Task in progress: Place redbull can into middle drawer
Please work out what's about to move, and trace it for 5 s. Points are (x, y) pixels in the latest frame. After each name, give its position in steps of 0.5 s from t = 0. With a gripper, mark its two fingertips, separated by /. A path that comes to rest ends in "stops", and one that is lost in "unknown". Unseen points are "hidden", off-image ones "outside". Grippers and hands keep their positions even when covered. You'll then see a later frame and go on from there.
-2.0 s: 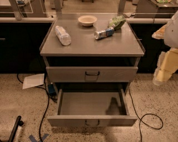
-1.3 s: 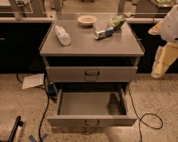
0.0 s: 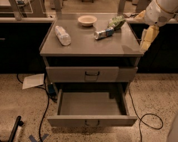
blue and silver Red Bull can: (104, 34) (104, 34) (104, 34) (104, 34) (104, 34) (104, 34) (104, 34) (104, 34) (104, 34) (105, 36) (105, 37)
robot gripper with yellow fingers: (134, 20)/(142, 51) (133, 20)/(142, 51) (128, 20)/(138, 50) (122, 18)/(130, 46) (116, 14)/(124, 43) (116, 15)/(123, 43) (114, 17)/(120, 45) (109, 19)/(115, 47) (104, 23)/(111, 50) (104, 23)/(110, 50) (102, 26)/(109, 52)

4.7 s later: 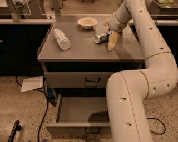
blue and silver Red Bull can: (105, 37) (105, 37) (105, 38) (105, 39) (107, 41) (108, 42) (108, 42) (109, 38) (109, 34) (109, 30) (108, 28)
robot gripper with yellow fingers: (103, 23)/(110, 50) (102, 28)/(109, 53) (100, 32)/(108, 54) (99, 35)/(107, 53) (100, 39)/(106, 52) (101, 43)/(105, 51) (101, 43)/(105, 51) (101, 38)/(104, 47) (101, 33)/(103, 42) (100, 28)/(102, 38) (99, 22)/(100, 33)

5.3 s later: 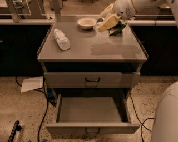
blue and silver Red Bull can: (108, 26) (108, 26) (107, 26) (104, 30) (102, 50) (101, 60) (100, 62) (103, 77) (104, 94) (104, 102) (104, 107)
robot gripper with yellow fingers: (98, 19)/(98, 30) (97, 19)/(97, 31) (97, 19)/(96, 31) (93, 19)/(90, 33) (94, 39)/(88, 51) (92, 50)/(87, 62) (92, 51)/(87, 63) (96, 66)/(90, 75) (99, 82)/(93, 90) (100, 91)/(94, 98) (102, 97)/(95, 102)

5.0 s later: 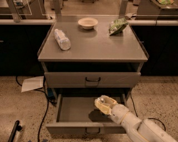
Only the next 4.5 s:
blue and silver Red Bull can: (104, 107) (104, 108) (104, 108) (105, 109) (105, 111) (104, 113) (104, 113) (104, 112) stops
robot gripper with yellow fingers: (102, 97)/(95, 102) (102, 98)/(97, 103) (102, 97)/(97, 102) (102, 98)/(97, 102) (102, 101)/(97, 104) (101, 102)/(96, 106) (100, 102)/(96, 106) (100, 101)/(96, 105) stops

